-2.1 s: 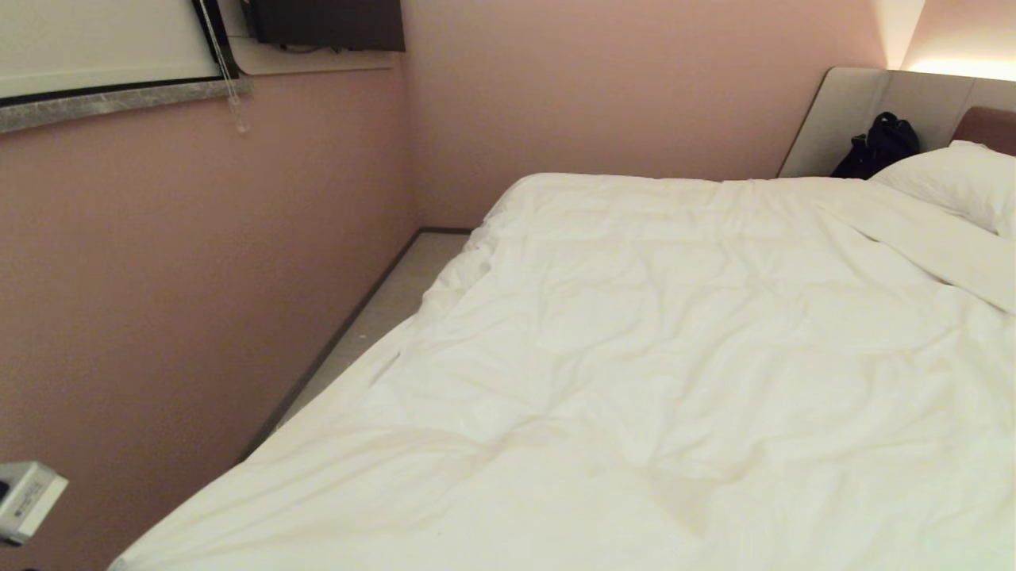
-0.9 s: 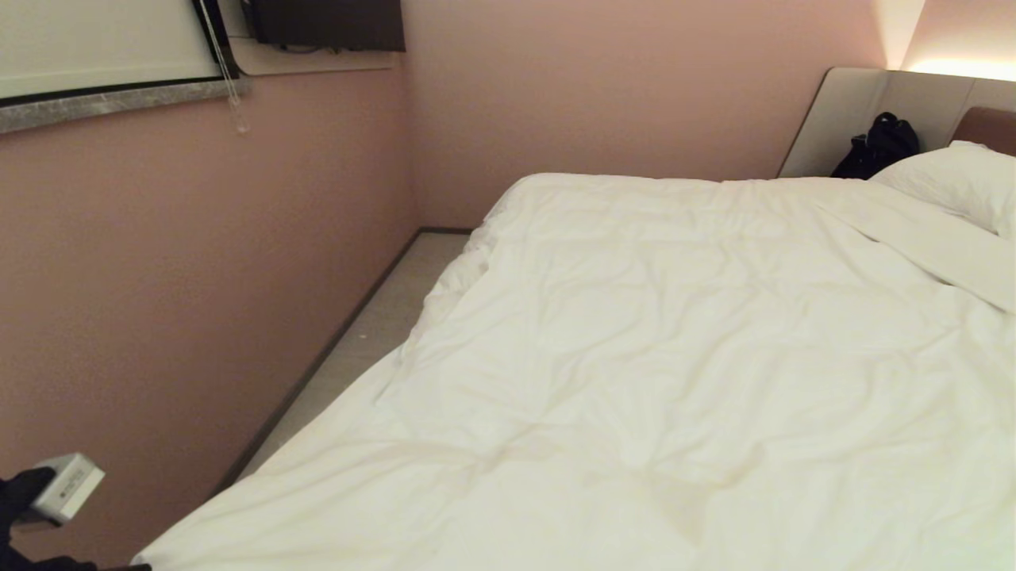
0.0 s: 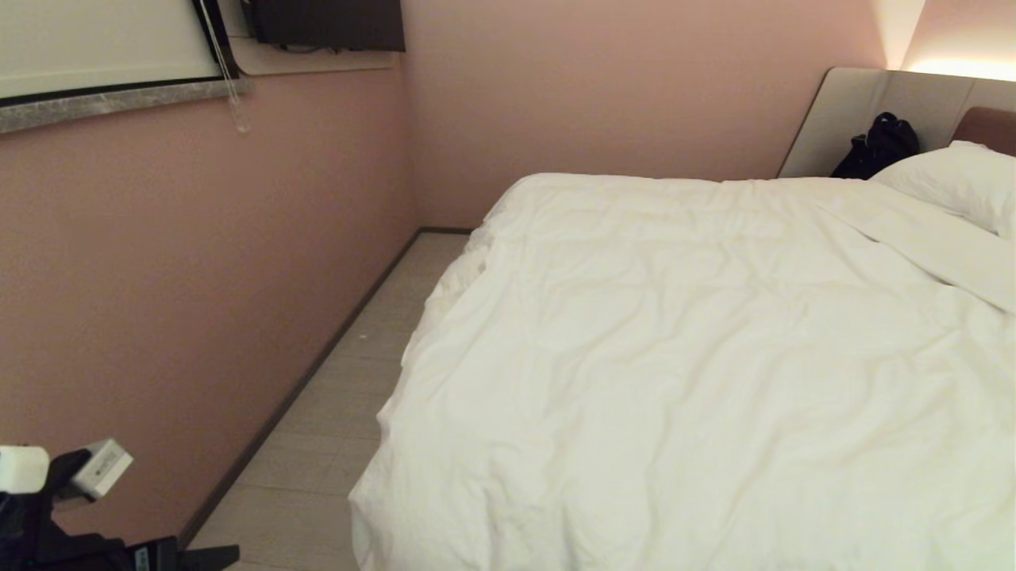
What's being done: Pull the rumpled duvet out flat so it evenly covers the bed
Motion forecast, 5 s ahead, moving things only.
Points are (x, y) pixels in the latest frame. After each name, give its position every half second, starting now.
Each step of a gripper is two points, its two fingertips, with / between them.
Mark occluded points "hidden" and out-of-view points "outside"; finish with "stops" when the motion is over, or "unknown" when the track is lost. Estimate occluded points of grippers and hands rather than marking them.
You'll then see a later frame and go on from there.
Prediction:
robot's left gripper: outside/(230, 550) (165, 538)/(249, 510) (178, 511)/(265, 483) (218, 475)/(269, 460) (275, 428)/(277, 428) (324, 402)/(325, 402) (347, 404)/(349, 404) (355, 410)/(356, 410) (366, 415)/(368, 415) (370, 421)/(371, 420) (374, 419)/(375, 418)

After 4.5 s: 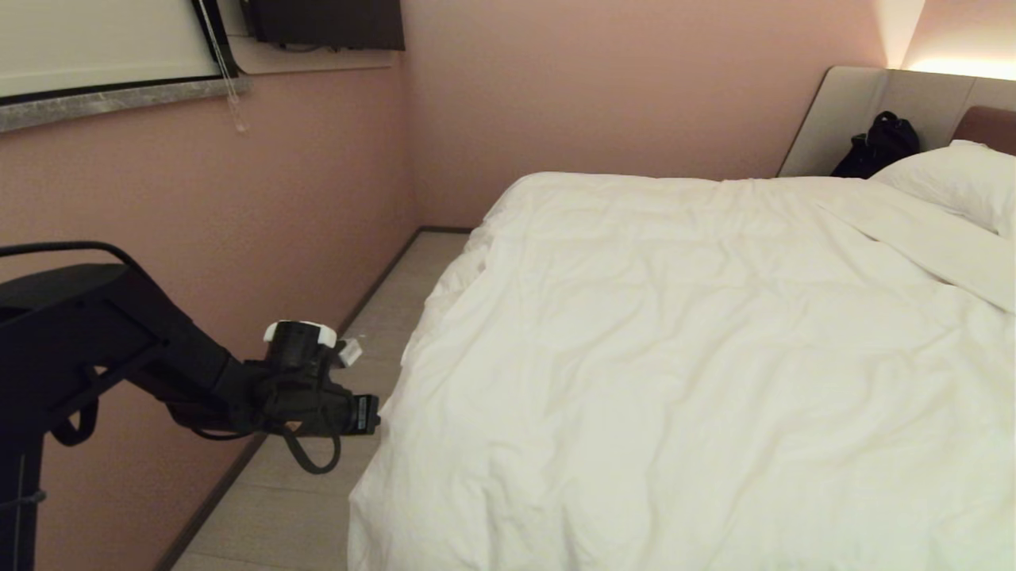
robot's left gripper: (370, 421)/(371, 421) (374, 418)/(375, 418) (392, 415)/(393, 415) (441, 412)/(442, 412) (471, 407)/(473, 407) (512, 419)/(514, 420) (510, 434)/(511, 434) (432, 422)/(433, 423) (398, 409)/(399, 409) (404, 350)/(406, 350) (430, 343)/(432, 343)

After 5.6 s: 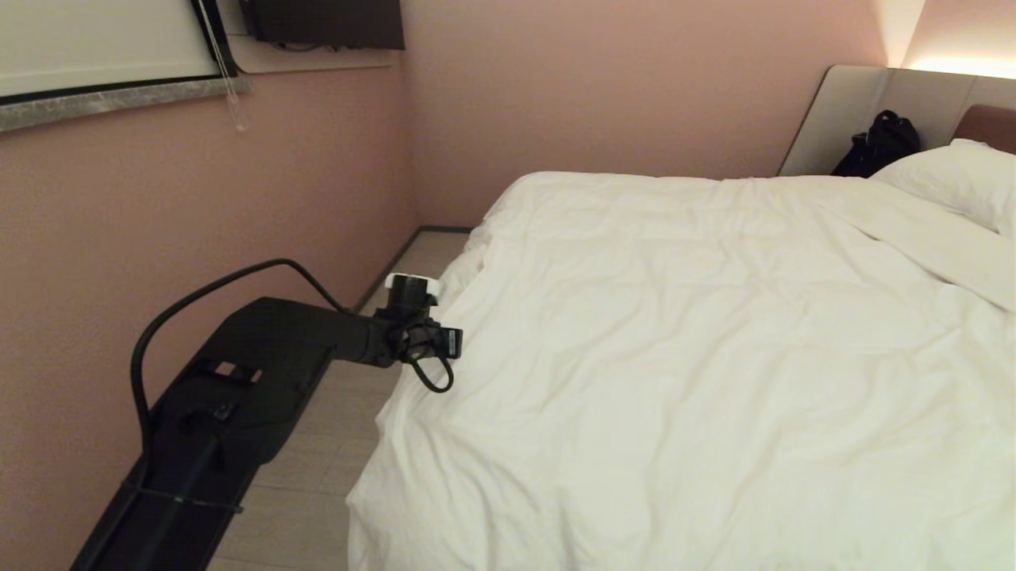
robot's left gripper: (444, 338)/(446, 338) (450, 341)/(451, 341) (443, 346)/(467, 350) (436, 358)/(472, 367) (433, 366)/(474, 377) (452, 369)/(455, 369) (452, 367)/(453, 368) (418, 354)/(419, 354) (404, 362)/(405, 362) (401, 377)/(402, 377) (404, 390)/(405, 390)

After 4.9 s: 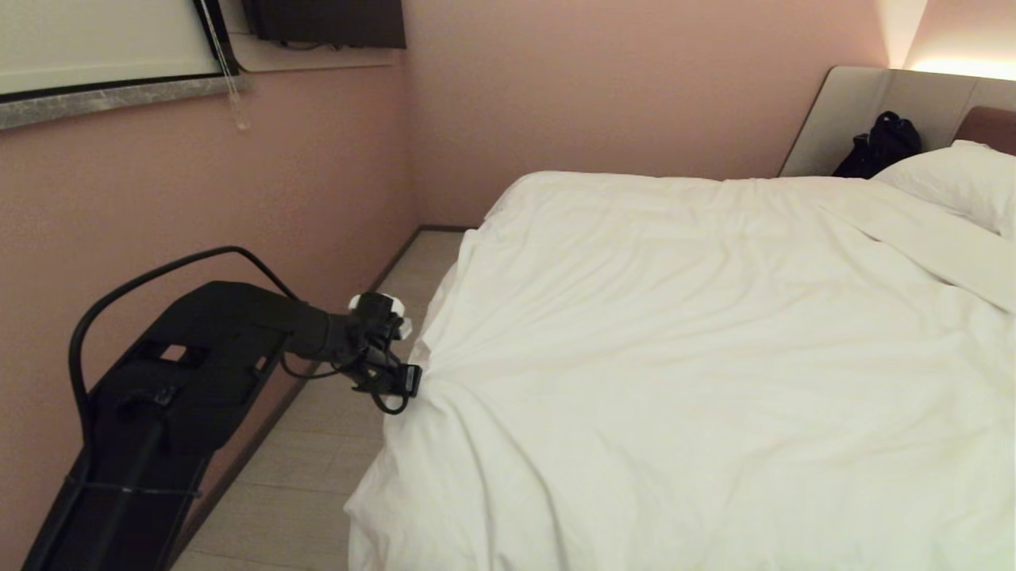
robot's left gripper: (401, 390)/(402, 390) (401, 389)/(418, 390) (373, 361)/(414, 357) (272, 331)/(333, 313) (189, 334)/(192, 333) (95, 357)/(98, 356) outside outside outside outside outside

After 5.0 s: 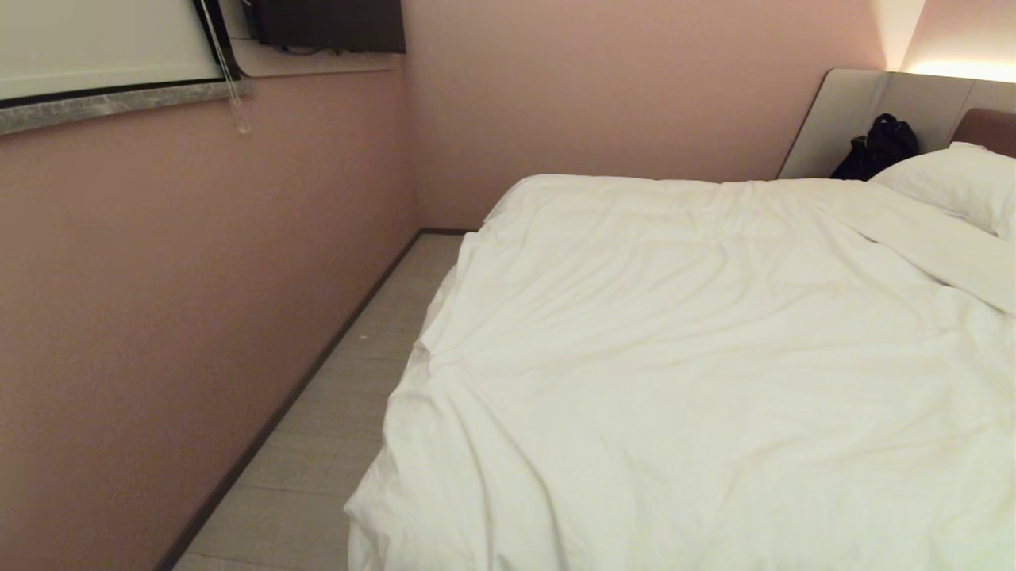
white duvet: (710, 387) (710, 387) (710, 387) (710, 387) (710, 387) (710, 387) (713, 387) (724, 386) (745, 384) (767, 379) (788, 372)

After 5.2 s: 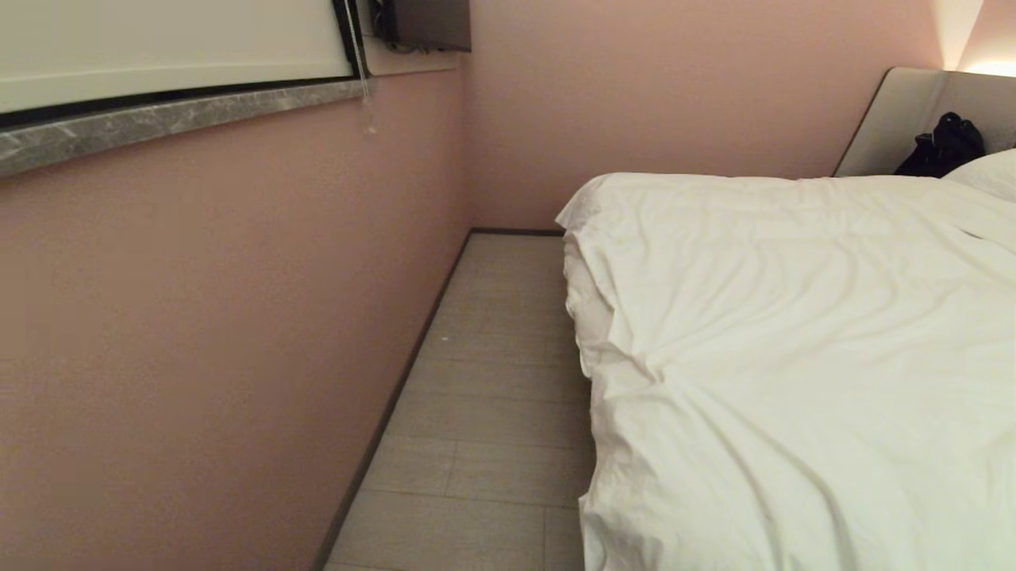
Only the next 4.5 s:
white duvet: (797, 370) (808, 368) (806, 365) (803, 358) (800, 343) stops

